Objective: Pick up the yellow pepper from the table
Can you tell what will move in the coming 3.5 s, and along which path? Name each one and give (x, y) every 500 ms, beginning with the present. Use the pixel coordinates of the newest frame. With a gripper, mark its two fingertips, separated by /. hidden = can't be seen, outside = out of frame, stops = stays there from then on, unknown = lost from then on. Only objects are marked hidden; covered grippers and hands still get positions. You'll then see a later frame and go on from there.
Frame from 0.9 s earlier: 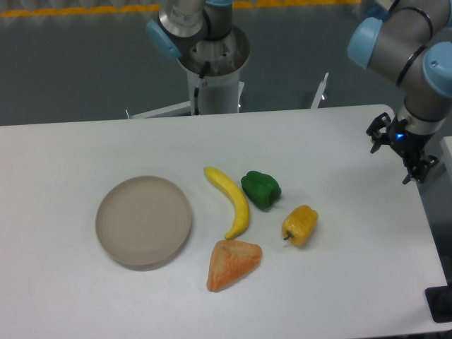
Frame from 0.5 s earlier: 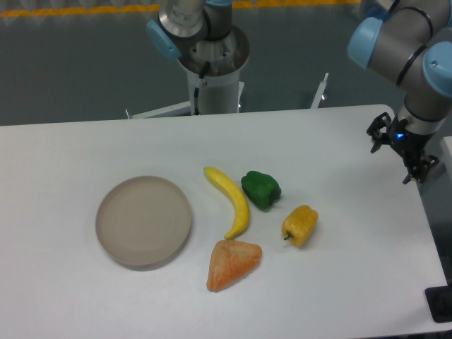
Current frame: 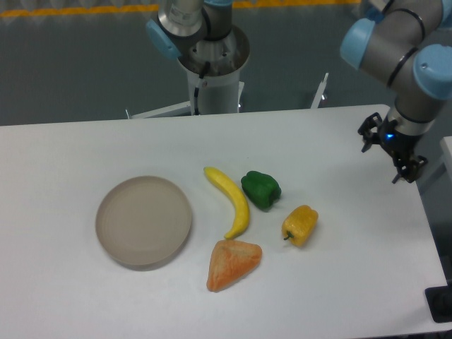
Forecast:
yellow bell pepper: (300, 225) (300, 225) (300, 225) (300, 225) (300, 225) (305, 220) (336, 196) (363, 173)
gripper: (396, 180)/(367, 152) (355, 190)/(323, 165) (350, 216)/(317, 193) (336, 223)/(303, 201) (322, 229)/(291, 207) (304, 221)/(296, 215) (340, 198)/(336, 196) (380, 160)/(376, 157)

